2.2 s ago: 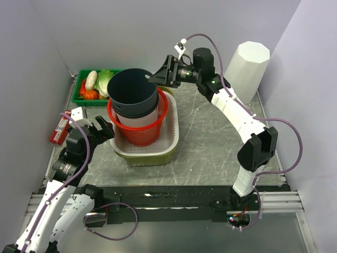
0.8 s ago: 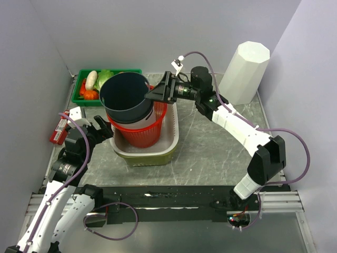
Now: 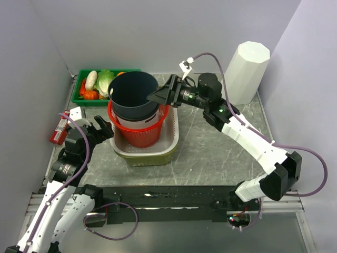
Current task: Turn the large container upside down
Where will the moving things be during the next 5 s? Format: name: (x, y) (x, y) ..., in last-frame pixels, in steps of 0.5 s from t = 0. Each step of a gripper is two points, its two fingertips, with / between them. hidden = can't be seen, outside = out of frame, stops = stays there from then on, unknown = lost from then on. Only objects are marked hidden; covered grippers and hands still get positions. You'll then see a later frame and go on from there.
robot's left gripper: (91, 129)/(110, 123) (91, 129)/(110, 123) (93, 129)/(111, 123) (100, 124)/(117, 122) (107, 117)/(124, 114) (111, 118)/(127, 115) (112, 120)/(128, 120) (109, 123)/(126, 123) (108, 117)/(124, 114) (114, 122)/(127, 113) (111, 127)/(121, 114)
robot's right gripper: (147, 97)/(156, 98) (155, 90)/(162, 94) (151, 87)/(157, 93) (149, 89)/(153, 96) (147, 89)/(149, 96) (144, 87)/(145, 95) (140, 88)/(140, 93) (138, 91)/(138, 94) (140, 92)/(139, 95) stops

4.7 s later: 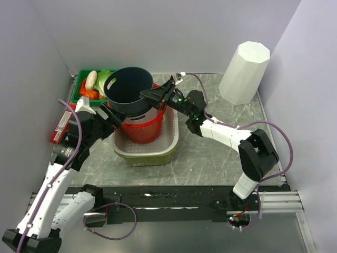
dark blue-grey bin: (134, 101) (134, 102) (134, 101) (135, 100) (133, 95) (132, 94) (135, 91) (135, 89) (135, 79) (134, 75) (142, 69)
translucent white bin with black rim: (137, 111) (137, 112) (138, 111) (138, 110) (139, 108) (140, 108) (141, 109) (142, 108) (146, 107) (148, 106) (149, 106)
red mesh basket: (138, 113) (139, 113) (139, 112) (140, 112) (141, 110) (141, 110) (142, 110) (142, 110) (145, 110) stops
robot's left gripper: (114, 125)/(126, 115) (112, 128)/(121, 114) (112, 126)/(121, 113) (113, 125)/(121, 112) (112, 125)/(122, 113) (111, 125)/(122, 114) (115, 127)/(126, 118) (114, 129)/(125, 120) (94, 127)/(111, 119) (91, 130)/(108, 122) (91, 131)/(109, 122)
robot's right gripper: (140, 93)/(140, 96) (140, 94)/(139, 97) (139, 94)/(139, 97) (139, 93)/(139, 96) (138, 90)/(137, 91) (137, 88)/(136, 90) (138, 85)/(137, 87) (135, 86)/(135, 86) (129, 83)/(129, 83) (130, 78)/(130, 78) (135, 76)/(136, 75)

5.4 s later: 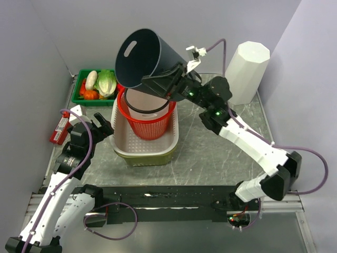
dark blue-grey bin: (151, 66) (178, 68) (213, 84) (225, 101) (236, 118) (239, 126) (238, 129) (236, 128) (235, 127) (236, 127) (240, 129)
robot's right gripper: (142, 79)/(143, 77) (158, 85)/(160, 83) (186, 94)/(189, 92) (200, 112)/(203, 112) (203, 125)/(207, 124) (201, 132)/(204, 132) (205, 140)/(209, 139) (206, 145)/(209, 144) (205, 149)/(209, 146) (203, 151)/(210, 147) (209, 154)/(216, 150)

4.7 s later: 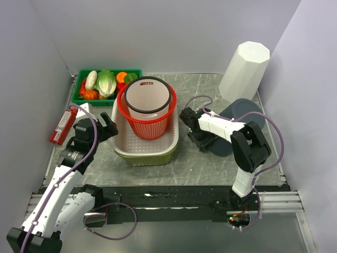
robot's right gripper: (204, 151)/(211, 147) (211, 154)/(218, 150) (205, 151)/(214, 146) (206, 147)/(214, 143) (207, 148)/(212, 144) (205, 149)/(212, 145) (205, 148)/(212, 143) (204, 147)/(212, 143) (205, 146)/(214, 142) (206, 142)/(215, 138) (203, 134)/(213, 131)

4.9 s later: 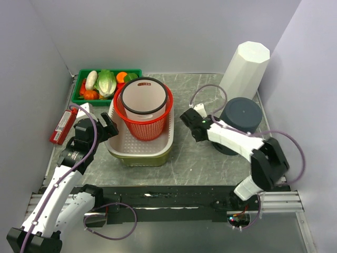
dark blue-grey bin: (237, 125) (236, 126) (236, 126) (235, 126) (235, 126) (224, 110) (221, 106) (218, 102) (215, 96) (213, 90) (210, 82)
robot's right gripper: (204, 136)/(214, 133) (208, 118)/(229, 118) (230, 115)/(250, 124) (243, 118)/(260, 131) (238, 116)/(253, 129) (224, 102)/(237, 114) (222, 97)/(236, 103) (217, 123)/(231, 129) (212, 115)/(224, 120) (208, 101)/(220, 106) (204, 89)/(218, 95)

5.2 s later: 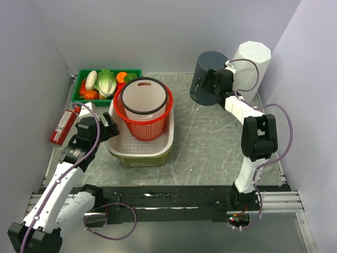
robot's right gripper: (203, 83)/(217, 89) (201, 81)/(216, 87) (198, 82)/(213, 86) (198, 79)/(212, 84) (186, 91)/(199, 98) (166, 102)/(178, 105) (159, 103)/(171, 105) (158, 101)/(165, 101) (152, 89)/(162, 88) (158, 93)/(172, 92) (141, 104)/(151, 109)

